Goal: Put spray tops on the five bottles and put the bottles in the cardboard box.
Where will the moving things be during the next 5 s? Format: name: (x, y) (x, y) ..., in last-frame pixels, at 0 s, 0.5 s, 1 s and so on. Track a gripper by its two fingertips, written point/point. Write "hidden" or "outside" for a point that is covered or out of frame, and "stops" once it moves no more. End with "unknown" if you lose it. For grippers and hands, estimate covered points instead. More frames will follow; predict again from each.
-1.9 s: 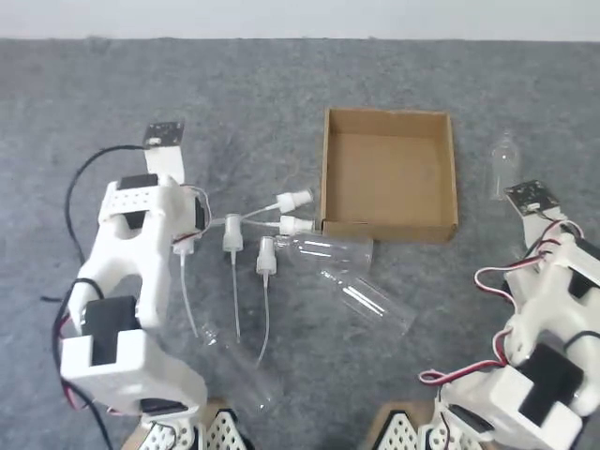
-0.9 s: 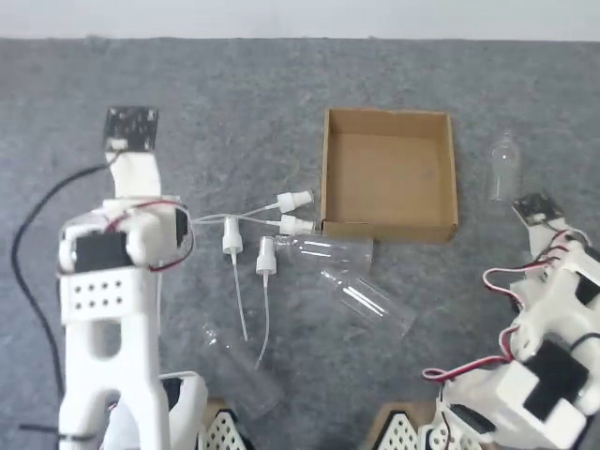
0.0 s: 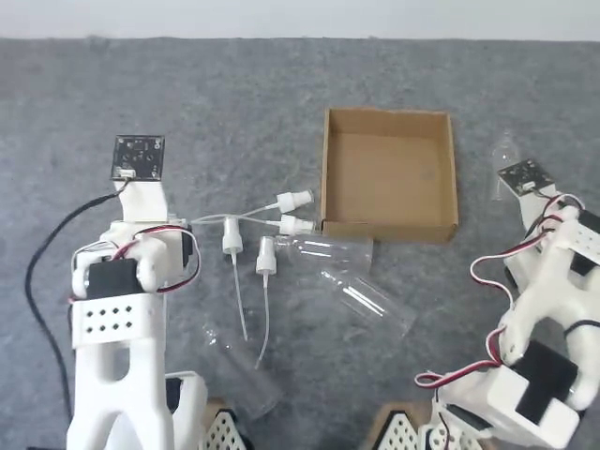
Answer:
white spray top: (167, 283) (167, 283) (167, 283) (159, 255) (164, 202) (168, 149) (180, 144) (194, 152) (199, 176) (217, 195) (228, 222)
clear plastic bottle: hidden hidden hidden hidden hidden (279, 261) (269, 263) (258, 265) (251, 260) (255, 266) (255, 267)
left gripper: (160, 244)/(178, 244) (160, 245)/(178, 245) (160, 245)/(178, 245) (153, 210)/(172, 208) (146, 155)/(171, 151) (140, 99)/(170, 93) (154, 97)/(182, 91) (171, 107)/(197, 102) (178, 139)/(202, 135) (199, 162)/(225, 160) (180, 160)/(206, 159)
right gripper: (508, 274)/(546, 255) (514, 275)/(548, 255) (514, 280)/(544, 262) (504, 234)/(536, 225) (384, 240)/(415, 224) (263, 246)/(293, 222) (225, 249)/(255, 224) (210, 250)/(242, 225) (211, 248)/(241, 220) (217, 250)/(240, 219) (216, 248)/(240, 219)

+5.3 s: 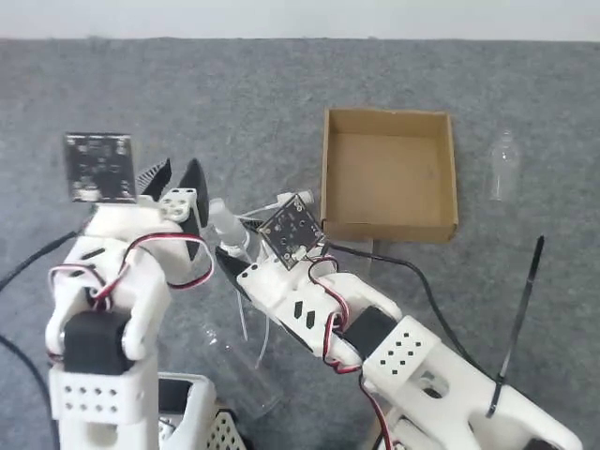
white spray top: (235, 238) (236, 241) (266, 200) (296, 158) hidden hidden (359, 219) (362, 216) (373, 208) (390, 181) (360, 183)
clear plastic bottle: (255, 267) (256, 268) (276, 250) (296, 231) (292, 315) (287, 320) stops
left gripper: (169, 158)/(195, 158) (212, 179)/(232, 183) (194, 191)/(221, 193) (175, 202)/(210, 204) (173, 209)/(210, 210) (176, 217)/(209, 219) (176, 224)/(204, 227) (167, 228)/(192, 227) (167, 228)/(192, 227) (167, 228)/(192, 227) (157, 227)/(183, 226)
right gripper: (216, 247)/(240, 218) (217, 247)/(242, 219) (250, 200)/(271, 181) (283, 153)/(301, 144) (307, 146)/(320, 143) (333, 171)/(345, 165) (362, 188)/(374, 181) (373, 183)/(398, 180) (377, 189)/(404, 186) (384, 169)/(402, 166) (351, 167)/(367, 162)

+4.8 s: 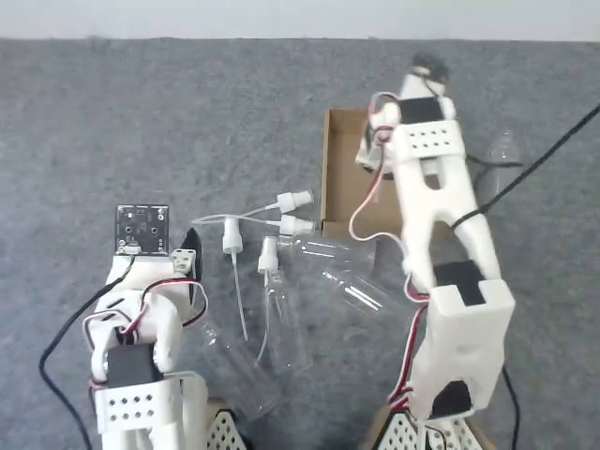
white spray top: (389, 161) (317, 217) (260, 264) (236, 308) (227, 325) stops
left gripper: (167, 228)/(192, 227) (143, 226)/(169, 224) (114, 214)/(142, 210) (117, 211)/(144, 206) (121, 216)/(147, 210) (127, 226)/(153, 221) (136, 244)/(161, 240) (142, 260)/(167, 255) (137, 263)/(162, 258) (124, 266)/(149, 260) (111, 268)/(136, 261)
right gripper: (384, 146)/(401, 143) (300, 197)/(317, 189) (236, 244)/(253, 233) (228, 267)/(256, 246) (265, 252)/(297, 230) (407, 200)/(440, 190) (489, 173)/(524, 171) (487, 178)/(521, 178) (451, 191)/(482, 189) (359, 212)/(389, 204) (267, 233)/(297, 219)

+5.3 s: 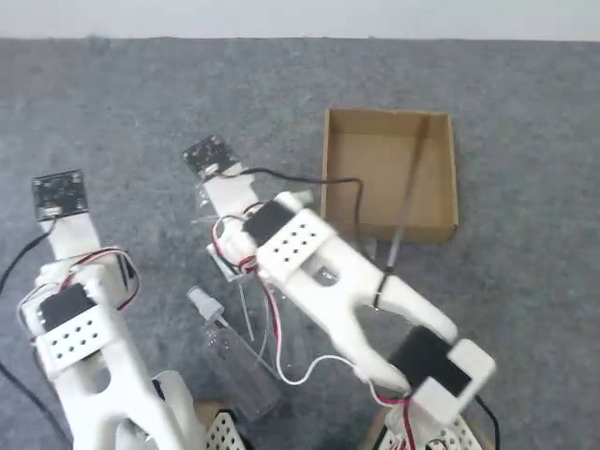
white spray top: (227, 325) (227, 325) (227, 325) (227, 325) (227, 325) (227, 325) (227, 326) (224, 329) (217, 334) stops
white spray top: (237, 267) (235, 267) (233, 267) (232, 267) (232, 267) (232, 267) (233, 268) (231, 265) (225, 256) (198, 192) (169, 239)
white spray top: (266, 290) (270, 290) (274, 290) (277, 291) (277, 291) (277, 291) (281, 291) (284, 291) stops
clear plastic bottle: (288, 321) (291, 321) (294, 321) (296, 321) (297, 321) (298, 321) stops
clear plastic bottle: (223, 230) (232, 242) (240, 254) (246, 262) (248, 262) (249, 262) (251, 266) (254, 269) stops
clear plastic bottle: (371, 300) (371, 300) (371, 300) (371, 300) (371, 300) (370, 297) (367, 294) (371, 293) (384, 295) (384, 295) hidden
clear plastic bottle: (329, 252) (329, 252) (329, 252) (329, 252) (329, 252) (329, 251) (333, 249) (337, 247) stops
left gripper: (103, 269)/(127, 262) (97, 269)/(121, 261) (91, 268)/(115, 260) (100, 261)/(124, 254) (131, 243)/(157, 240) (169, 231)/(195, 232) (195, 235)/(223, 238) (212, 233)/(237, 236) (221, 218)/(239, 221) (191, 150)/(210, 151) (162, 192)/(180, 191)
right gripper: (212, 246)/(242, 228) (217, 257)/(249, 237) (222, 268)/(256, 246) (250, 281)/(284, 257) (312, 296)/(343, 272) (349, 309)/(379, 284) (351, 310)/(383, 285) (364, 311)/(397, 286) (390, 314)/(425, 291) (377, 307)/(411, 282) (355, 308)/(390, 281)

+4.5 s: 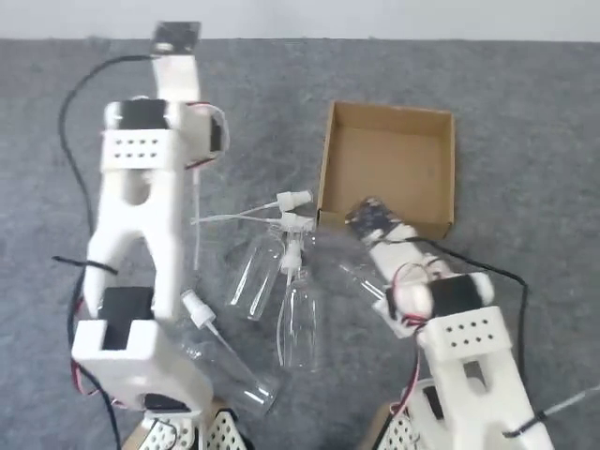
white spray top: (198, 192) (169, 239) (146, 277) (147, 274) (163, 226) (170, 165) (182, 157) (205, 181) (227, 205) (238, 219) (246, 230)
clear plastic bottle: (384, 295) hidden hidden hidden (315, 253) (266, 253) (260, 258) (264, 261) (267, 263) (265, 261) (262, 259)
left gripper: (191, 150)/(210, 151) (162, 192)/(180, 191) (138, 226)/(157, 224) (139, 221)/(158, 219) (151, 169)/(176, 168) (142, 111)/(172, 107) (149, 108)/(179, 103) (177, 138)/(205, 134) (205, 167)/(232, 165) (197, 154)/(225, 154) (195, 136)/(222, 139)
right gripper: (377, 307)/(411, 282) (355, 308)/(390, 281) (339, 309)/(374, 281) (345, 291)/(376, 267) (287, 256)/(320, 229) (232, 257)/(269, 225) (223, 262)/(261, 227) (226, 263)/(265, 227) (228, 263)/(268, 226) (225, 255)/(265, 221) (222, 245)/(263, 216)

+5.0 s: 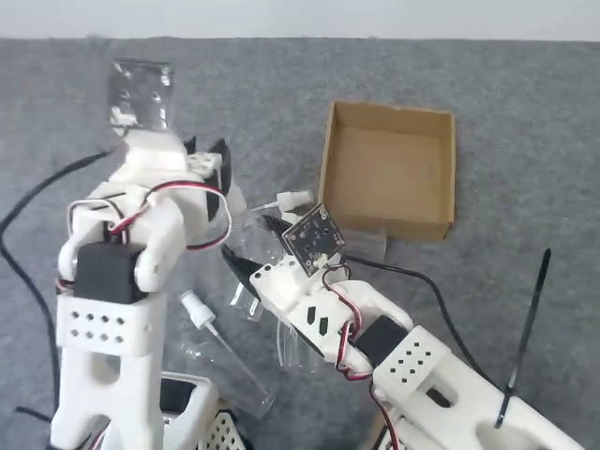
white spray top: (246, 230) (260, 213) (274, 190) (266, 139) (261, 163) (312, 138) (359, 101) (363, 93) (357, 97) (352, 102) (353, 101)
clear plastic bottle: (262, 259) (272, 246) (280, 227) (275, 172) (269, 195) (314, 169) (357, 128) (360, 118) (355, 121) (350, 125) (350, 125)
left gripper: (195, 136)/(222, 139) (177, 157)/(209, 159) (169, 183)/(204, 186) (197, 204)/(231, 209) (218, 206)/(261, 230) (225, 208)/(262, 226) (214, 206)/(229, 211) (208, 203)/(214, 205) stops
right gripper: (222, 245)/(263, 216) (237, 227)/(280, 202) (253, 203)/(299, 183) (244, 155)/(294, 135) (238, 178)/(288, 156) (287, 148)/(339, 130) (336, 104)/(382, 97) (343, 96)/(382, 92) (337, 101)/(375, 96) (332, 104)/(371, 98) (332, 104)/(376, 98)

